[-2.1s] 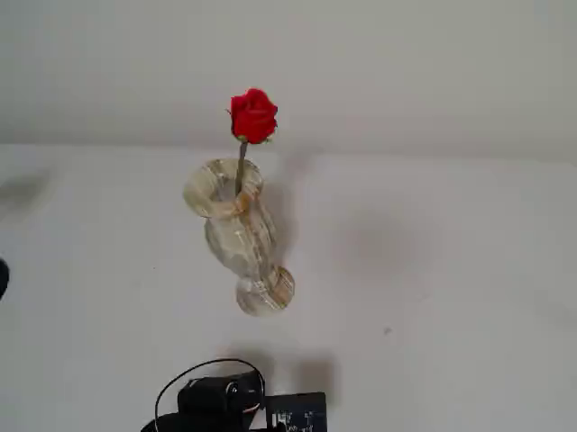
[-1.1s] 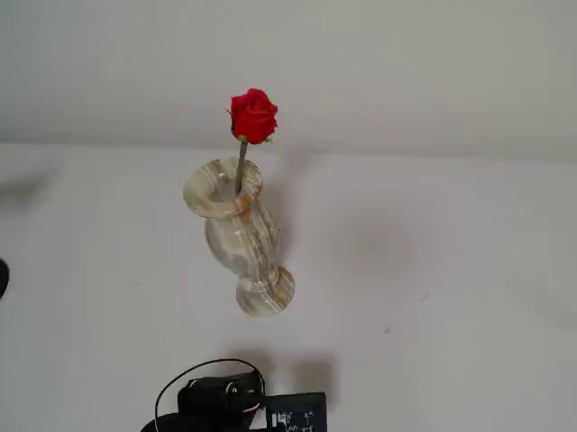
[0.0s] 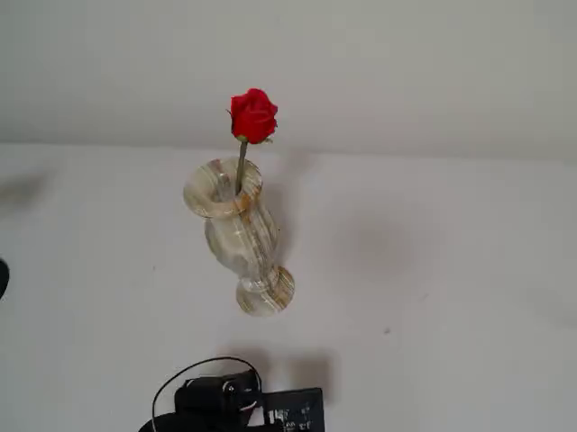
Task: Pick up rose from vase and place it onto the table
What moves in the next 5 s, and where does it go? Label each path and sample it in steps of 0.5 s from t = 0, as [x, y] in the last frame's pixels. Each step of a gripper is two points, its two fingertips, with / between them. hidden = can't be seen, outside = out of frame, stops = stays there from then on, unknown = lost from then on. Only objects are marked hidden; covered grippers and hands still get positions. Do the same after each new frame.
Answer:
red rose with stem: [245, 155] [245, 155] [245, 155] [245, 155] [250, 153] [255, 129] [307, 108] [353, 208] [358, 302] [353, 350] [355, 356]
black robot gripper: outside outside [211, 269]/[221, 272] [223, 179]/[241, 178] [238, 150]/[261, 152] [245, 105]/[266, 110] [288, 52]/[306, 55] [349, 148]/[361, 151] [369, 261]/[378, 266] [370, 322]/[379, 328] [378, 329]/[388, 335]

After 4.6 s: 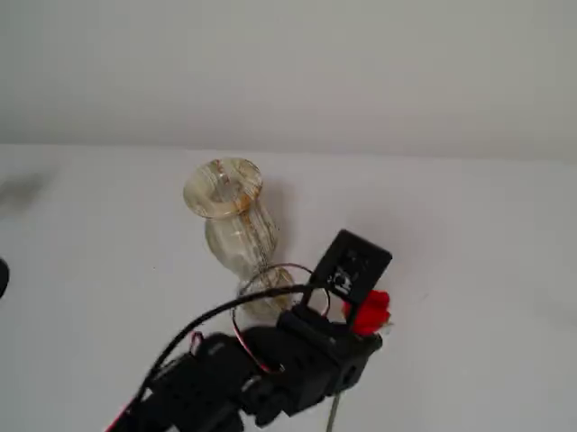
red rose with stem: [352, 360] [356, 355] [361, 351] stops
black robot gripper: [371, 334]/[379, 340] [380, 328]/[390, 333] [389, 321]/[401, 327] [349, 287]/[357, 288] [261, 322]/[269, 329] outside outside outside outside outside outside

